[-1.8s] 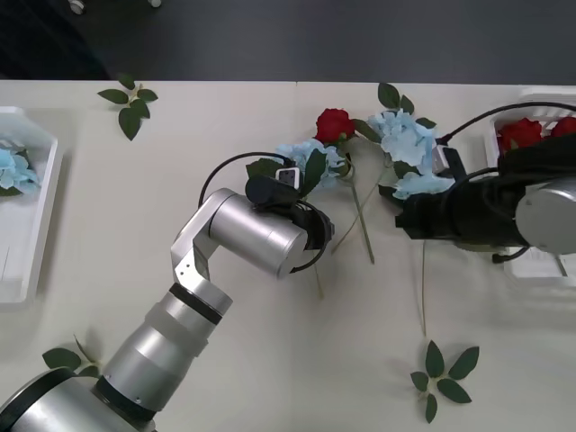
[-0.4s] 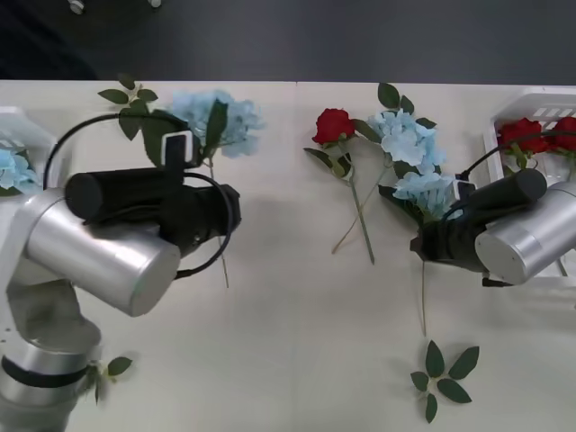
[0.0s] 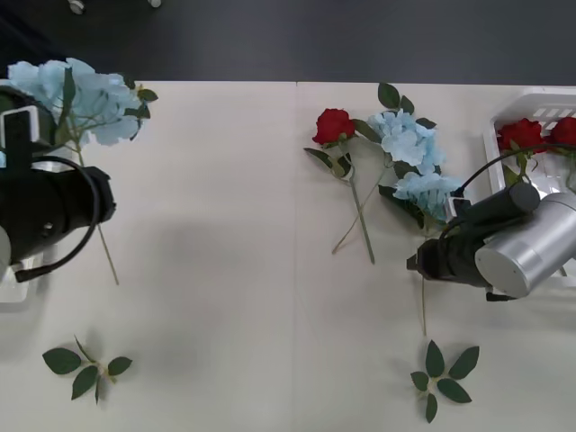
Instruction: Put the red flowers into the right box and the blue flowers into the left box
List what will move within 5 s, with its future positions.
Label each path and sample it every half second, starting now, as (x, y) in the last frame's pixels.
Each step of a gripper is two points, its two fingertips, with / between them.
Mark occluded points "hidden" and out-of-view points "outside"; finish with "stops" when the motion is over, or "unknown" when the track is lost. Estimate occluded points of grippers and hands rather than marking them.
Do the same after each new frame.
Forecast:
blue hydrangea: (79, 140) (9, 135) hidden hidden hidden hidden hidden hidden hidden hidden hidden
blue hydrangea: (423, 225) (423, 225) (423, 225) (433, 220) (461, 191) (479, 144) (406, 98) (333, 66) (266, 57) (200, 65) (196, 65)
robot's left gripper: (92, 193)/(92, 193) outside outside outside outside outside (95, 156)/(56, 143) (127, 178)/(101, 144) (154, 201)/(152, 162) (170, 205)/(176, 159) (204, 216)/(211, 170)
robot's right gripper: (411, 265)/(458, 270) (413, 266)/(458, 273) (412, 266)/(436, 270) (424, 264)/(424, 264) (476, 246)/(476, 246) (474, 208)/(475, 208) (378, 181)/(378, 181) (306, 128)/(306, 127) (234, 125)/(234, 125) (199, 143)/(199, 143) (194, 143)/(194, 142)

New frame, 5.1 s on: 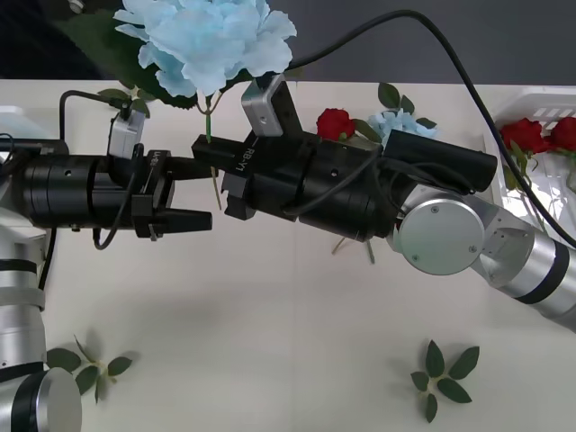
blue hydrangea: (195, 65) (195, 65) (209, 64) (208, 62) (150, 63) (54, 61) hidden hidden hidden hidden hidden
robot's left gripper: (210, 217)/(217, 171) (236, 215)/(239, 188) (241, 199)/(241, 198) (238, 195)/(238, 195) (184, 185)/(184, 184) (79, 191)/(79, 190) outside outside outside outside outside
robot's right gripper: (194, 143)/(194, 142) (194, 143)/(194, 142) (194, 143)/(194, 142) (179, 147)/(215, 106) (254, 129)/(288, 104) (355, 151)/(376, 134) (391, 174)/(413, 165) (360, 181)/(393, 185) (341, 188)/(378, 192) (339, 190)/(375, 202) (354, 192)/(388, 206)

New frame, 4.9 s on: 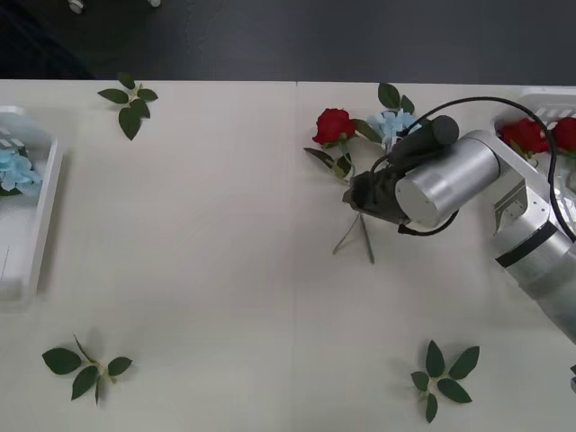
blue hydrangea: (395, 163) (395, 163) (395, 163) (395, 163) (388, 162) (387, 149) (407, 113) (400, 91) (372, 86) (346, 90) (303, 101)
robot's left gripper: outside outside (25, 143)/outside (61, 131)/(35, 139) (107, 161)/(82, 141) (90, 211)/(81, 163) (91, 201)/(88, 151) (112, 199)/(120, 148) (146, 198)/(154, 148) (204, 196)/(207, 149) (233, 200)/(235, 154)
robot's right gripper: (349, 197)/(383, 209) (358, 184)/(391, 200) (354, 189)/(387, 204) (356, 195)/(381, 206) (370, 202)/(371, 202) (364, 192)/(364, 192) (389, 168)/(389, 169) (381, 154)/(381, 154) (364, 136)/(364, 136) (345, 163)/(345, 162) (295, 195)/(295, 195)

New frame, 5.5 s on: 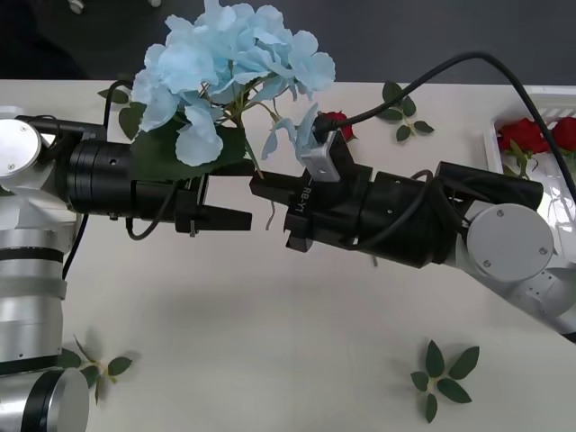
blue hydrangea: (233, 101) (230, 96) (232, 96) (238, 93) (217, 83) (85, 83) hidden hidden hidden hidden hidden
robot's left gripper: (250, 217)/(254, 170) (268, 237)/(268, 192) (281, 219)/(281, 204) (281, 211)/(281, 211) (268, 202)/(268, 201) (169, 202)/(169, 202) (33, 205)/(33, 205) outside outside outside outside
robot's right gripper: (252, 180)/(252, 179) (249, 174)/(249, 174) (251, 174)/(251, 174) (251, 176)/(254, 171) (240, 181)/(268, 137) (303, 172)/(323, 136) (390, 149)/(402, 125) (361, 156)/(388, 141) (340, 187)/(374, 175) (334, 177)/(369, 172) (334, 190)/(370, 190)

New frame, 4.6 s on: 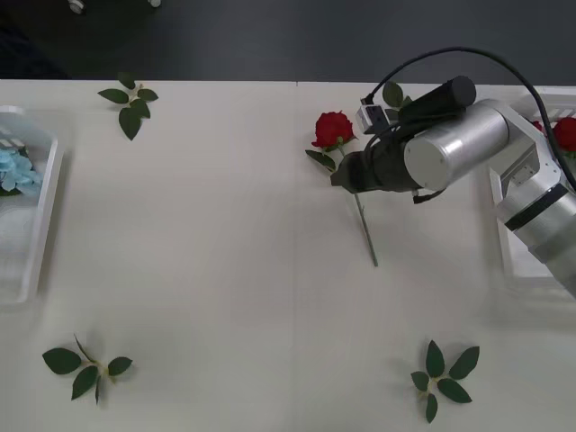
red rose: (343, 171) (343, 171) (343, 171) (343, 171) (350, 172) (365, 163) (425, 121) (539, 108) hidden hidden hidden
robot's left gripper: outside outside outside outside (37, 221)/(2, 196) (53, 218)/(46, 169) (81, 216)/(80, 160) (84, 218)/(86, 159) stops
robot's right gripper: (334, 179)/(370, 175) (335, 190)/(372, 189) (334, 194)/(369, 194) (346, 194)/(367, 193) (357, 193)/(358, 193) (372, 186)/(373, 186) (424, 143)/(425, 143) (574, 143)/(574, 143) outside outside outside

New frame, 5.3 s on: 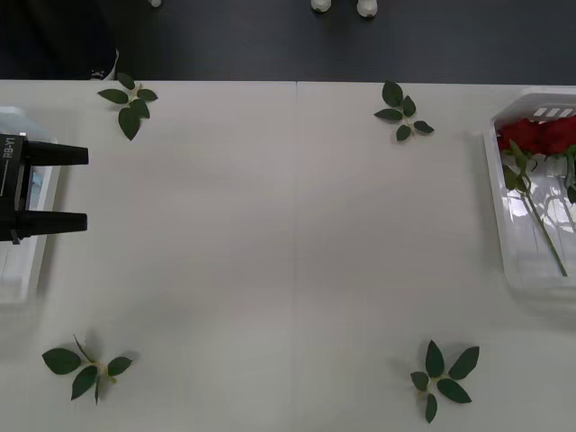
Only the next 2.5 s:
robot's right gripper: outside outside (489, 203)/(504, 167) (521, 225)/(527, 171) (515, 244)/(521, 196) (518, 245)/(525, 198)

